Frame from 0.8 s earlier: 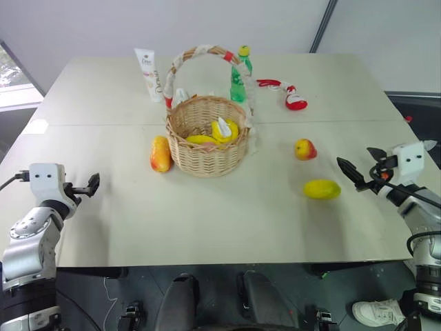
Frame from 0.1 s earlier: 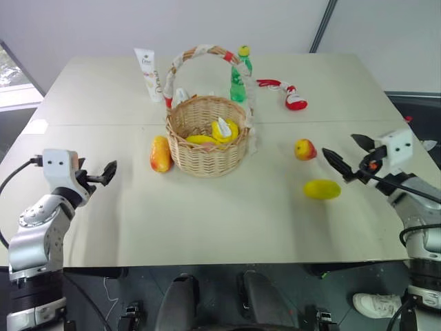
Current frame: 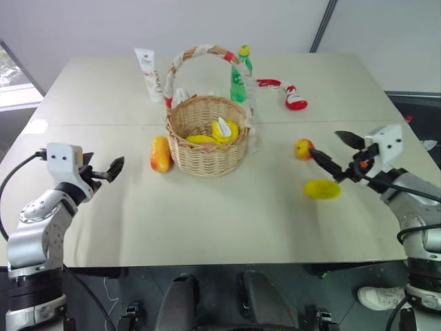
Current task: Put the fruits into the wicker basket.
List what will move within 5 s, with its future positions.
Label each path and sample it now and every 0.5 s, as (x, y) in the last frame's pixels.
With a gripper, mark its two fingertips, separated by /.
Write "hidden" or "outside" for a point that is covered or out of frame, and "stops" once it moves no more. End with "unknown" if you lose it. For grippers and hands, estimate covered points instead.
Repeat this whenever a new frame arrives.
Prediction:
orange mango: (161, 154) (162, 153) (164, 152) (188, 116) (209, 100) (204, 117) (201, 124) (196, 124) stops
red-yellow peach: (305, 150) (305, 150) (305, 150) (305, 150) hidden (308, 150) (305, 147) (242, 138) (202, 122) (204, 123) (205, 123)
left gripper: (123, 157)/(94, 152) (149, 156)/(125, 152) (175, 155)/(157, 151) (197, 127)/(179, 118) (220, 116)/(200, 100) (224, 140)/(205, 115) (227, 152)/(208, 124) (201, 147)/(179, 125) (198, 150)/(175, 127) (230, 169)/(211, 141) (256, 184)/(239, 152)
right gripper: (309, 149)/(335, 132) (267, 177)/(286, 150) (226, 205)/(238, 169) (228, 192)/(241, 158) (240, 176)/(256, 147) (278, 154)/(297, 142) (292, 147)/(309, 138) (232, 146)/(245, 128) (216, 142)/(229, 120) (271, 174)/(282, 146) (314, 199)/(323, 169)

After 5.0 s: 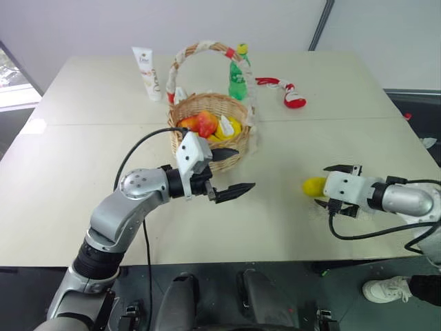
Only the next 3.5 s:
orange mango: (196, 125) (198, 124) (199, 123) (197, 123) (194, 123) (232, 115) (293, 110) (331, 109)
red-yellow peach: (205, 123) (207, 124) (208, 125) (208, 124) (204, 123) (240, 118) hidden hidden
yellow lemon: (320, 187) (256, 149) (205, 117) (220, 126) (219, 128) (255, 124) (311, 125) (347, 126)
wicker basket: (209, 122) (213, 121) (215, 121) (213, 121) (208, 121) (250, 113) (311, 111) (347, 110)
yellow banana: (203, 139) (205, 138) (207, 138) (205, 138) (201, 138) (237, 131) hidden hidden
yellow fruit with white tag: (227, 128) hidden hidden (234, 126) (230, 126) (267, 119) (324, 122) (360, 125)
left gripper: (256, 184)/(239, 152) (222, 160)/(199, 135) (194, 141)/(167, 122) (201, 141)/(174, 121) (211, 141)/(185, 121) (220, 143)/(195, 122) (238, 150)/(215, 127) (237, 153)/(216, 132)
right gripper: (314, 199)/(323, 169) (253, 161)/(260, 134) (205, 130)/(210, 107) (209, 148)/(223, 111) (228, 119)/(249, 105) (282, 117)/(290, 100) (351, 117)/(359, 110) (388, 131)/(416, 138)

